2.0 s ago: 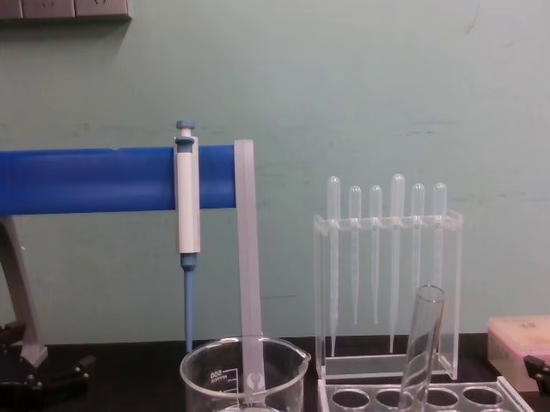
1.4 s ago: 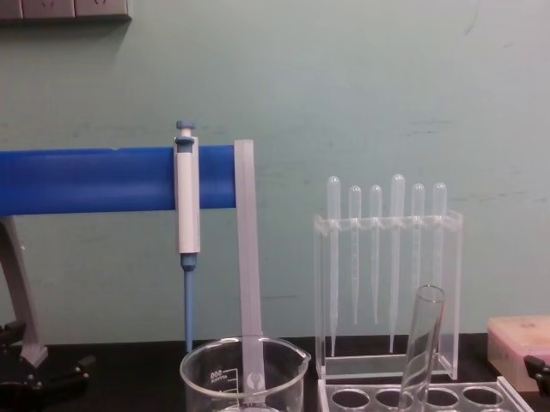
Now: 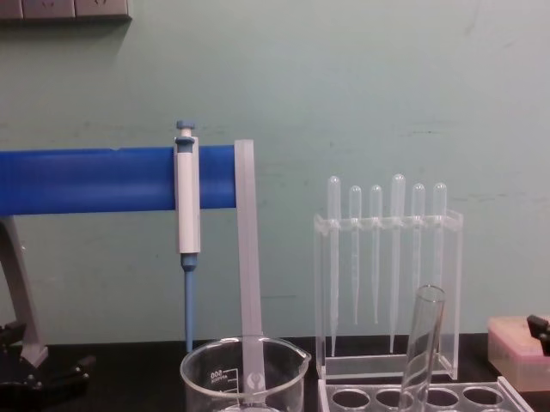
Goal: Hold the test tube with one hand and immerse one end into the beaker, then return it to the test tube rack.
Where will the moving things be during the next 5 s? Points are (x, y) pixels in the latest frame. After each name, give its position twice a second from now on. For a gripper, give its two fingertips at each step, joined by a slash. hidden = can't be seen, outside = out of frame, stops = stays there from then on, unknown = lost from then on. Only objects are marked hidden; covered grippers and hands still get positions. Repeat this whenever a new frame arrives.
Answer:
glass test tube: (414, 391) (414, 391) (414, 391) (414, 391) (414, 391) (414, 391) (414, 391) (415, 389) (413, 364) (416, 296) (363, 226)
robot's right gripper: (542, 331)/outside outside (505, 395)/(516, 320) (436, 389)/(449, 321) (405, 385)/(420, 319) (399, 383)/(414, 317) (399, 372)/(410, 326) (406, 356)/(410, 340) (403, 327)/(407, 313) (406, 249)/(410, 240) (366, 171)/(371, 163)

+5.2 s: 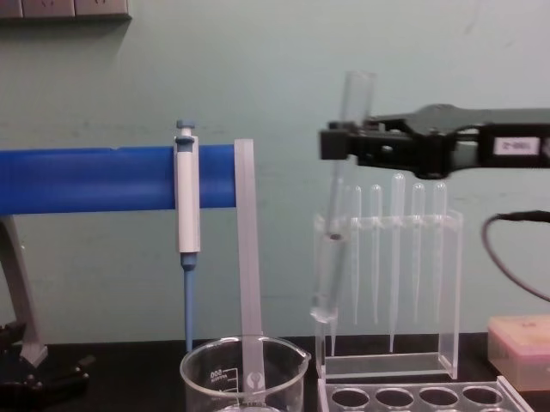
glass test tube: (341, 198) (285, 248) (261, 300) (260, 353) (260, 365) stops
robot's right gripper: (328, 151)/(333, 144) (254, 177)/(261, 169) (246, 271)/(252, 258) (248, 316)/(254, 302) (247, 330)/(253, 315) stops

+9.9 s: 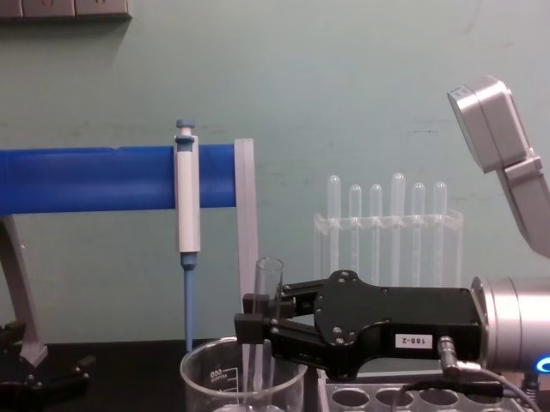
glass test tube: (260, 367) (260, 367) (260, 367) (260, 367) (260, 366) (262, 363) (263, 360) (279, 324) (304, 266) (329, 208) (378, 228)
robot's right gripper: (247, 332)/(253, 317) (247, 332)/(253, 317) (247, 332)/(253, 317) (247, 332)/(253, 317) (247, 332)/(253, 317) (247, 332)/(253, 317) (248, 331)/(253, 316) (241, 267)/(246, 254) (253, 177)/(258, 167) (313, 149)/(317, 140) (388, 178)/(391, 168)

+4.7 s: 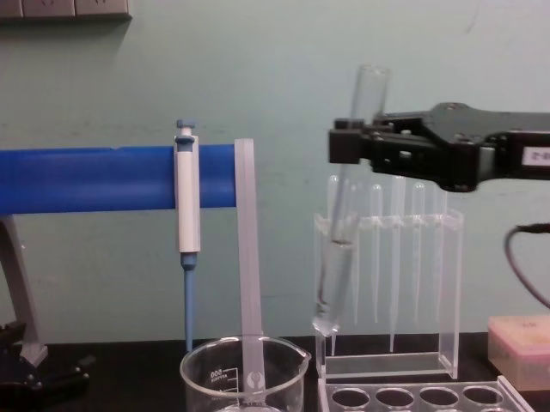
glass test tube: (350, 200) (397, 247) (437, 289) (421, 304) (416, 320) (417, 340) (418, 360) (419, 377) (420, 382) (420, 388) (420, 390)
robot's right gripper: (342, 154)/(346, 145) (406, 201)/(409, 190) (426, 247)/(429, 235) (413, 263)/(416, 251) (405, 277)/(409, 265) (406, 310)/(410, 298) (408, 328)/(411, 316) (407, 340)/(411, 328) (401, 347)/(410, 318) (399, 343)/(414, 289) (409, 243)/(431, 190)

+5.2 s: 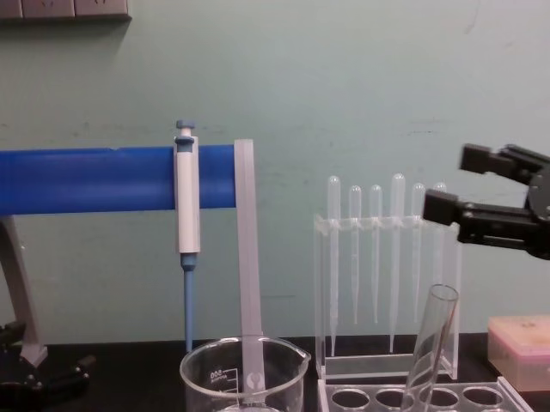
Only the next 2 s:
robot's right gripper: (433, 214)/(467, 165) (484, 290)/(546, 264) (477, 329)/(540, 305) stops

